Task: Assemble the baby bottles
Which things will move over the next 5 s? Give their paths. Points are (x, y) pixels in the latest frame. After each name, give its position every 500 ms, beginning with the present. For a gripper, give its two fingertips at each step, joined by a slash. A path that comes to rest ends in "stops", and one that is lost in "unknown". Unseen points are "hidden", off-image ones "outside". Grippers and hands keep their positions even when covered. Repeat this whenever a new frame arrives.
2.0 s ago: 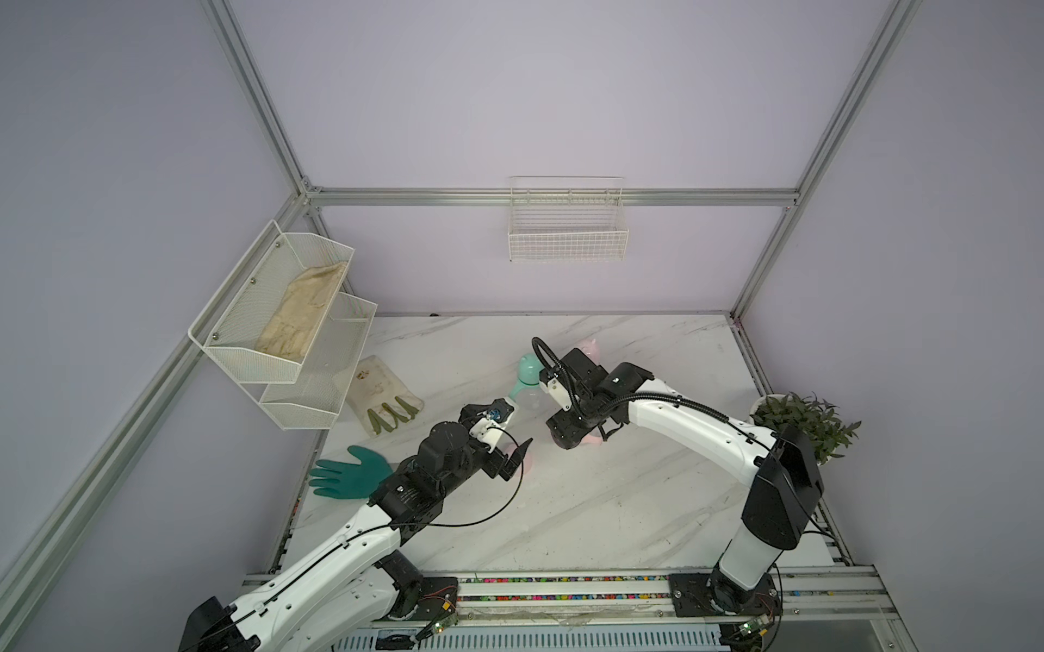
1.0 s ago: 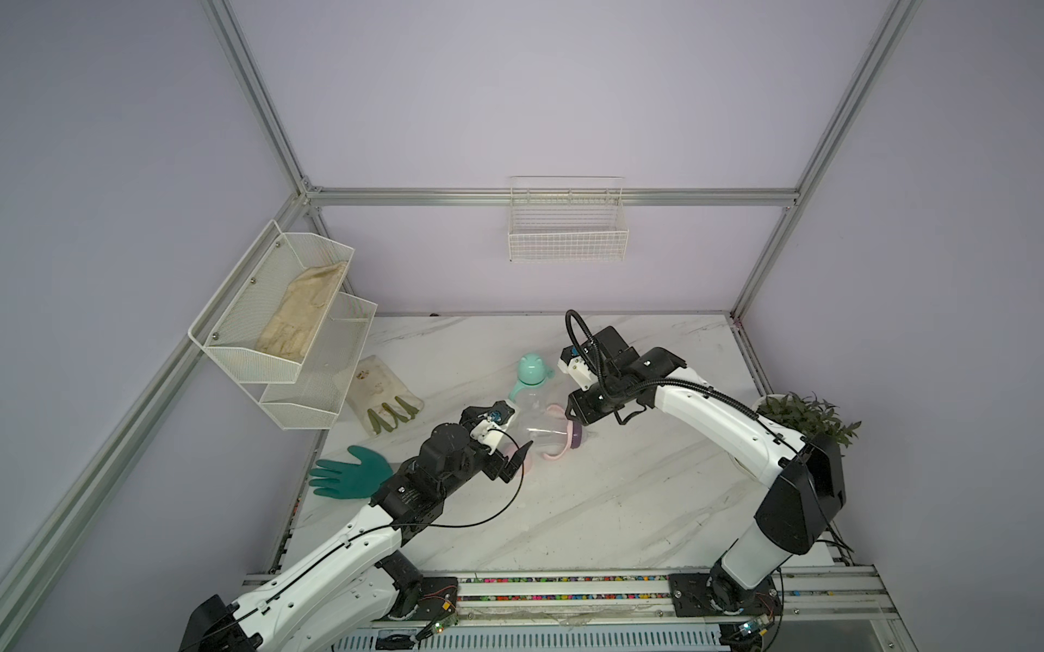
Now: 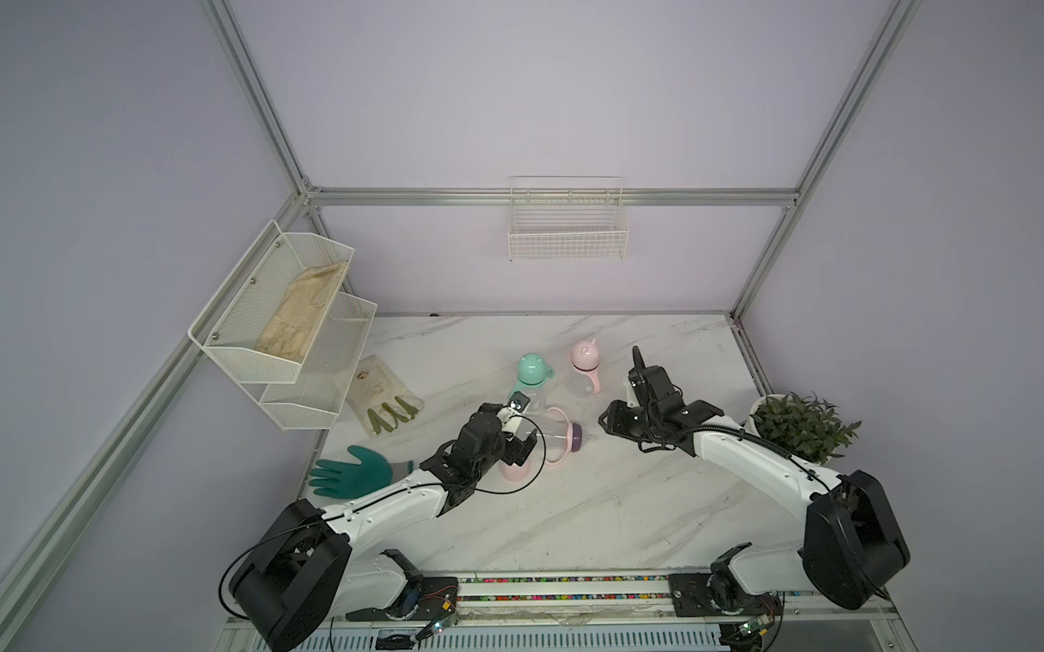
clear bottle with purple collar and pink handles: (553, 435) (553, 434) (553, 434) (551, 432) (549, 431) (560, 422) (583, 409) (576, 423) (571, 433) stops
robot's left gripper: (503, 407)/(534, 430) (508, 402)/(539, 424) (508, 403)/(539, 425) (509, 404)/(539, 426) (511, 412)/(539, 434) (509, 407)/(539, 429) (497, 393)/(532, 415) (492, 393)/(529, 415) (492, 393)/(528, 416) (490, 397)/(527, 420) (482, 413)/(520, 434)
robot's right gripper: (599, 420)/(613, 425) (593, 430)/(606, 439) (588, 430)/(597, 439) (586, 430)/(592, 436) (583, 431)/(588, 438) (587, 423)/(588, 424) (590, 378)/(591, 378) (589, 395)/(591, 395) (571, 403)/(574, 402) (567, 409)/(585, 406) (553, 400)/(576, 388)

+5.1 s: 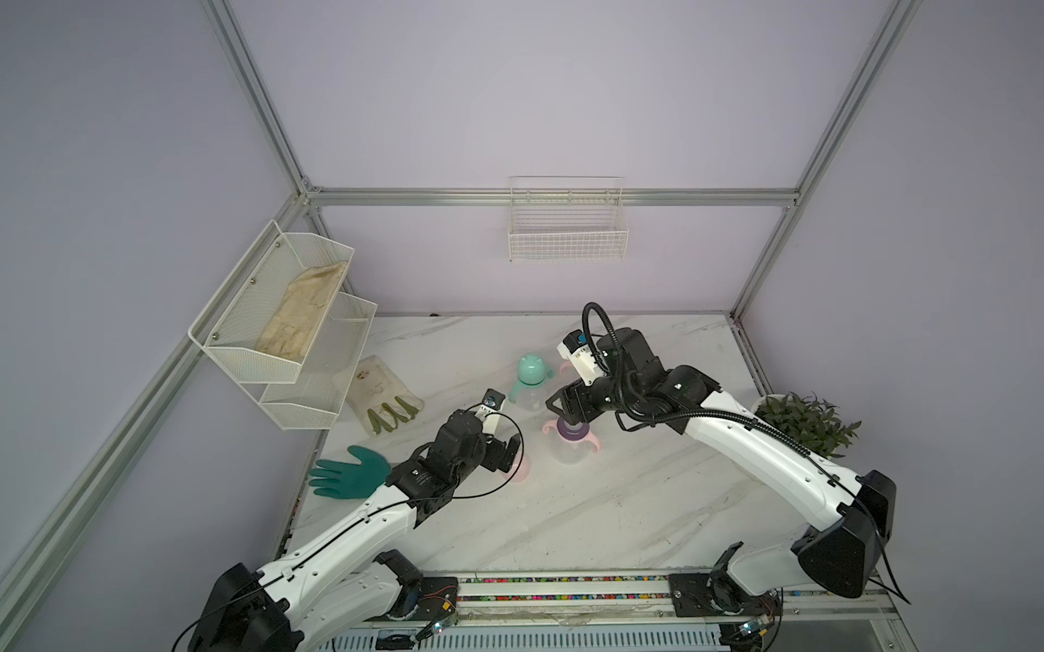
pink bottle cap: (514, 466) (514, 466) (516, 460) (517, 453) (526, 423) (561, 390) (578, 399) (579, 411) stops
robot's left gripper: (481, 415)/(519, 436) (489, 446)/(525, 463) (495, 455)/(528, 469) (500, 457)/(523, 468) (513, 420)/(535, 433) (554, 380)/(573, 397) (572, 402)/(589, 422) (567, 406)/(585, 427) stops
robot's right gripper: (549, 403)/(572, 390) (554, 399)/(583, 382) (570, 388)/(606, 376) (581, 387)/(617, 378) (595, 389)/(632, 384) (607, 390)/(644, 387) (617, 394)/(655, 393) (616, 396)/(654, 395) (615, 398)/(652, 396) (613, 399)/(650, 398) (607, 398)/(642, 397)

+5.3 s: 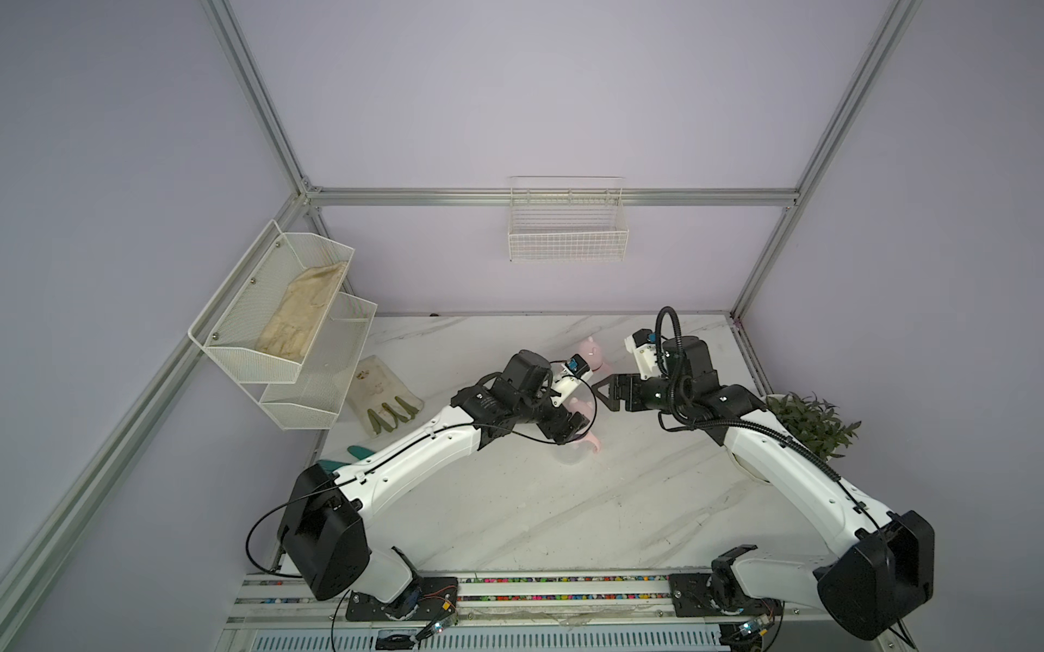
robot's left gripper: (562, 393)/(587, 422) (548, 436)/(565, 459) (550, 431)/(566, 450) (552, 430)/(568, 449) (553, 430)/(569, 448) (552, 433)/(568, 451) (552, 433)/(568, 451) (551, 432)/(569, 452) (542, 412)/(567, 439) (534, 390)/(562, 404) (542, 380)/(570, 392)
robot's right gripper: (594, 388)/(622, 387) (578, 389)/(595, 392) (577, 392)/(591, 395) (576, 397)/(589, 400) (576, 398)/(588, 401) (575, 403)/(587, 404) (575, 407)/(586, 407) (576, 408)/(589, 408) (582, 382)/(596, 382) (574, 396)/(591, 396) (583, 389)/(599, 391)

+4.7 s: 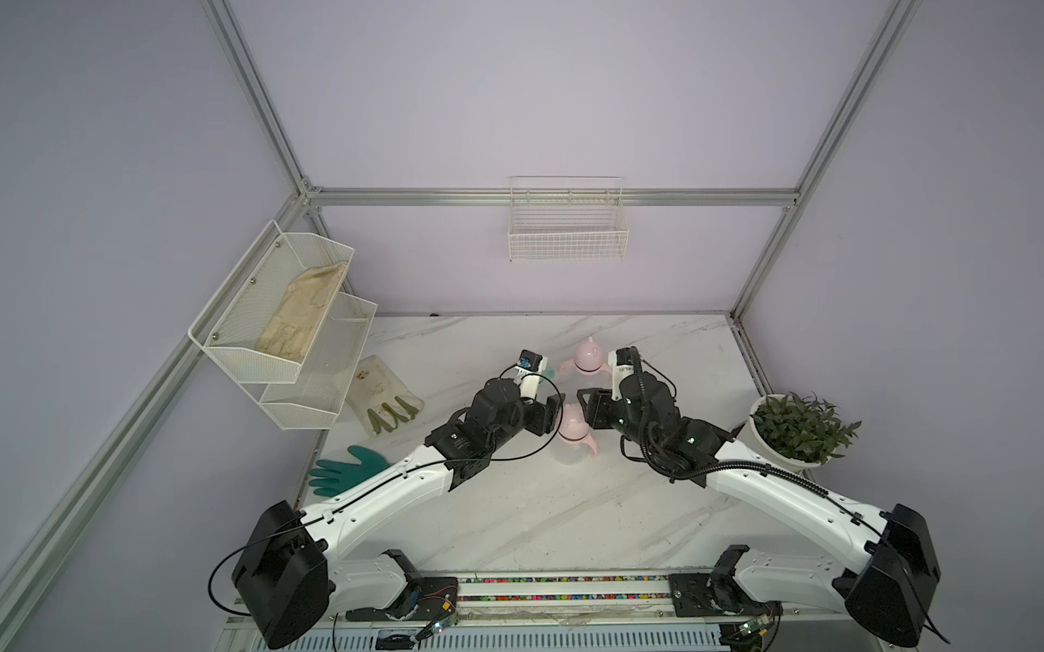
robot's left gripper: (535, 384)/(564, 396) (543, 382)/(571, 394) (549, 387)/(577, 398) (552, 390)/(578, 399) (557, 399)/(580, 404) (559, 404)/(580, 408) (558, 408)/(579, 411) (547, 409)/(576, 421) (504, 391)/(545, 407) (479, 402)/(525, 417) (409, 405)/(454, 405)
robot's right gripper: (579, 392)/(595, 393) (580, 392)/(596, 394) (579, 403)/(594, 405) (580, 402)/(594, 406) (582, 407)/(595, 412) (583, 410)/(595, 415) (582, 410)/(594, 415) (582, 410)/(594, 415) (580, 406)/(598, 412) (576, 378)/(603, 384) (641, 346)/(675, 352)

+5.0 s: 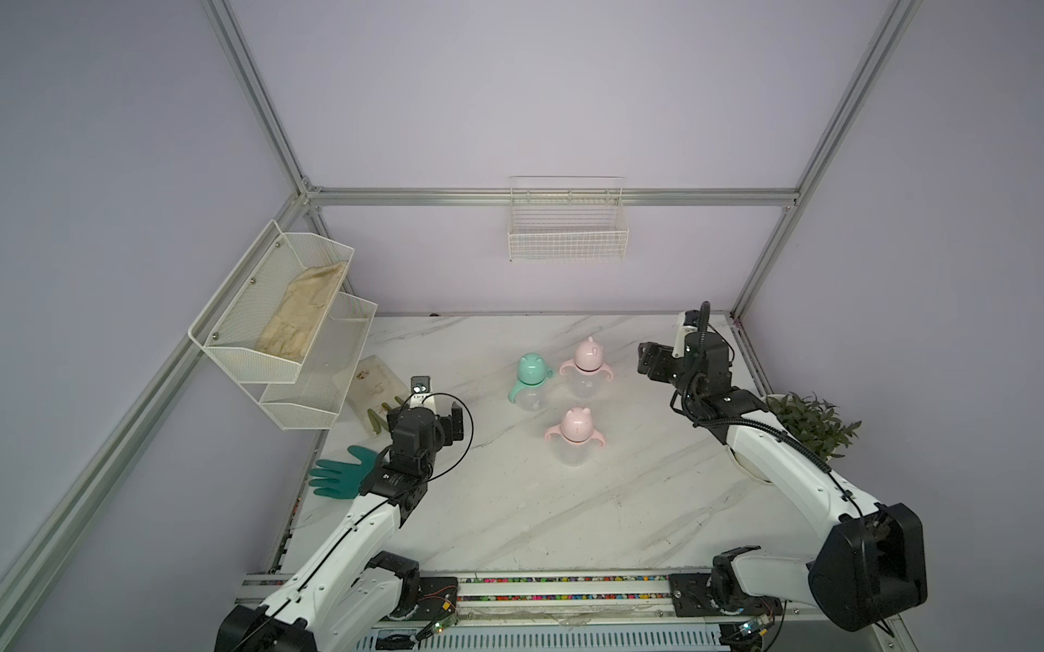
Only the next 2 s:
robot's right gripper: (641, 346)/(675, 352) (660, 391)/(698, 397) stops

